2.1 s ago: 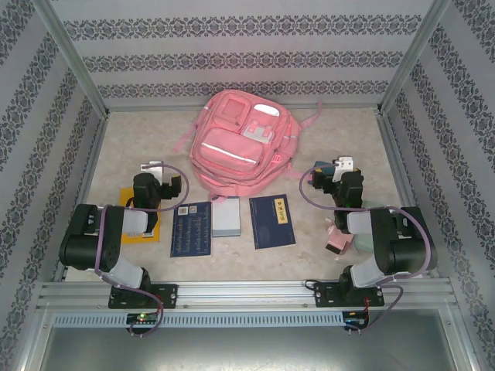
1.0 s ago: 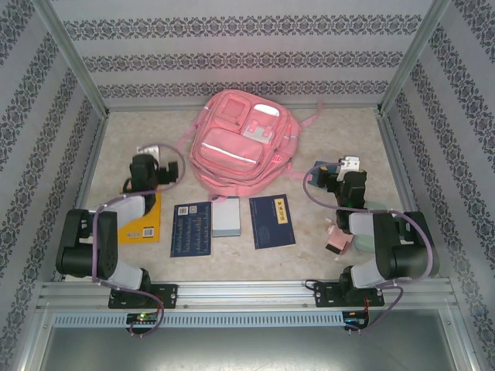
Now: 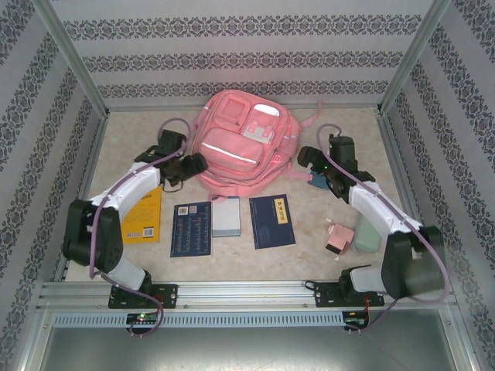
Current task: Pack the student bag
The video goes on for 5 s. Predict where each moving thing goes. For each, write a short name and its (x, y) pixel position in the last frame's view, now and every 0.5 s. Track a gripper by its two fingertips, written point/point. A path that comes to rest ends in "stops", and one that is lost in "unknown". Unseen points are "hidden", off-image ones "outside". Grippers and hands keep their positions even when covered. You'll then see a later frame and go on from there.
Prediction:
robot's left gripper: (184, 176)/(202, 167) (206, 185)/(218, 179) (209, 181)/(211, 180) (200, 174)/(201, 174) (193, 150)/(195, 149) (185, 153)/(201, 150) (213, 194)/(225, 194) (228, 191)/(237, 193) (232, 186)/(240, 187) (235, 185)/(236, 185) (219, 181)/(219, 181)
robot's right gripper: (305, 153)/(328, 163) (289, 147)/(305, 153) (290, 150)/(292, 151) (290, 158)/(290, 158) (270, 174)/(271, 174) (244, 177)/(249, 179) (242, 177)/(252, 180) (249, 180)/(258, 186) (249, 178)/(257, 184) (254, 179)/(255, 179) (254, 178)/(255, 179)

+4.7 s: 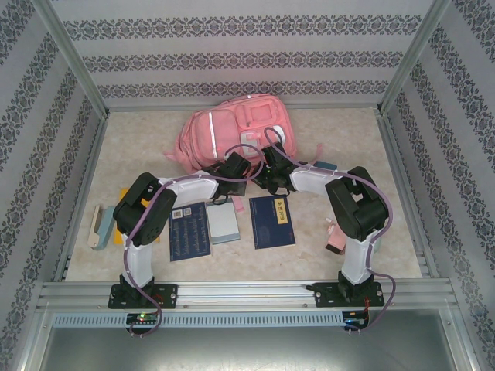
pink backpack: (237, 137) (237, 137) (237, 137) (237, 137) (238, 137) (238, 136) (239, 136) (239, 136) (240, 136) (243, 137) (251, 138)
robot's left gripper: (234, 185)/(235, 185) (218, 179)/(218, 179) (229, 189)/(235, 190) (234, 182)/(242, 184) (235, 182)/(243, 186) (234, 183)/(241, 187) (234, 184)/(241, 188) (238, 185)/(240, 186) (235, 187)/(235, 187) (201, 176)/(201, 176) (207, 176)/(207, 176)
robot's right gripper: (254, 179)/(255, 179) (255, 178)/(255, 179) (255, 180)/(256, 180) (255, 180)/(256, 180) (256, 180)/(256, 180) (257, 179)/(257, 180) (256, 179)/(257, 180) (257, 178)/(258, 179) (258, 176)/(259, 177) (266, 171)/(266, 172) (279, 163)/(280, 164)

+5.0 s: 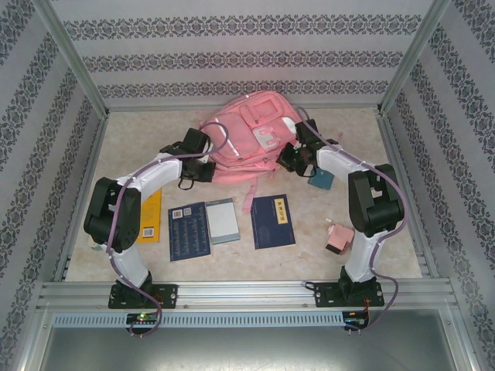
pink backpack: (251, 138) (264, 138) (275, 139) (275, 139) (280, 139) (284, 139) stops
robot's left gripper: (207, 176)/(208, 176) (241, 186)/(241, 186) (252, 193)/(252, 193) (246, 192)/(247, 192) (215, 165)/(216, 165) (232, 172)/(232, 172) (258, 191)/(258, 191) (243, 186)/(246, 187) (235, 175)/(242, 176) (245, 183)/(251, 184) (245, 178)/(252, 179)
robot's right gripper: (280, 163)/(281, 164) (286, 158)/(298, 168) (261, 175)/(272, 186) (267, 180)/(267, 181) (281, 175)/(282, 175) (305, 168)/(306, 169) (309, 163)/(320, 174) (274, 176)/(287, 188) stops

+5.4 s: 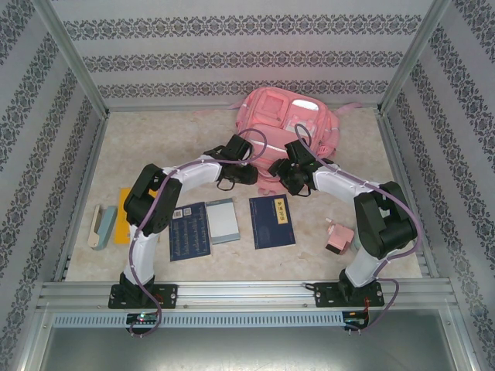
small teal wallet: (325, 175) (325, 175) (325, 175) (325, 175) (329, 176) (346, 177) stops
robot's left gripper: (244, 177)/(253, 178) (250, 176)/(252, 177) (245, 179)/(246, 179) (231, 176)/(232, 176) (249, 178)/(249, 178) (275, 188)/(275, 188) (255, 180)/(263, 183) (244, 175)/(253, 178) (249, 176)/(258, 179) (251, 173)/(259, 177) (253, 173)/(256, 174)
robot's right gripper: (273, 173)/(285, 185) (273, 173)/(285, 185) (275, 175)/(284, 184) (275, 175)/(284, 185) (274, 171)/(286, 182) (287, 176)/(299, 188) (284, 178)/(296, 190) stops

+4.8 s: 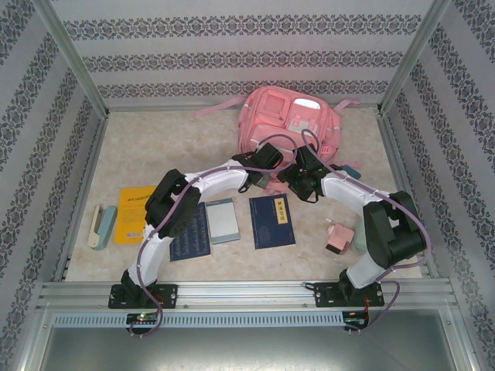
robot's left gripper: (251, 173)/(256, 175) (254, 173)/(255, 174) (252, 173)/(257, 175) (254, 174)/(254, 174) (247, 181)/(247, 182) (242, 177)/(242, 177) (236, 161)/(236, 161) (247, 160)/(247, 160) (253, 168)/(254, 168) (251, 172)/(252, 172) (244, 169)/(244, 169)
robot's right gripper: (282, 178)/(294, 190) (282, 179)/(294, 190) (281, 178)/(293, 190) (276, 179)/(288, 191) (271, 175)/(280, 186) (277, 179)/(278, 180) (288, 170)/(288, 170) (309, 166)/(309, 166) (293, 166)/(305, 178) (265, 162)/(273, 179) (264, 167)/(265, 168)

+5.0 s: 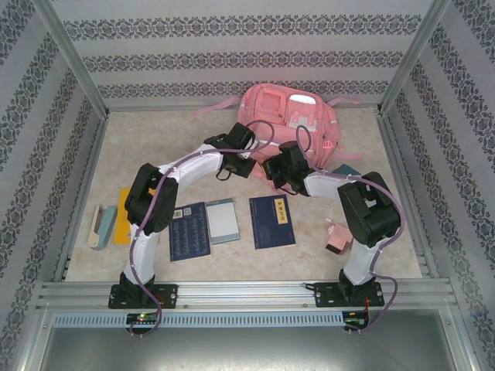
pink backpack: (288, 134) (293, 134) (297, 135) (299, 140) (304, 141) (284, 141) (263, 140) (265, 143) (265, 143) (262, 141) (259, 142)
robot's left gripper: (244, 169)/(244, 169) (241, 156)/(242, 156) (248, 152)/(249, 152) (251, 157)/(251, 157) (258, 154)/(258, 154) (237, 165)/(238, 165) (246, 182)/(246, 182) (239, 185)/(243, 186) (237, 182)/(237, 183) (222, 166)/(222, 166) (196, 170)/(210, 167)
robot's right gripper: (264, 167)/(265, 168) (270, 167)/(270, 168) (280, 164)/(280, 165) (289, 168)/(289, 168) (292, 167)/(293, 167) (283, 164)/(283, 165) (289, 172)/(290, 172) (293, 177)/(293, 178) (293, 179)/(294, 179) (288, 175)/(289, 175) (290, 175)/(302, 181)

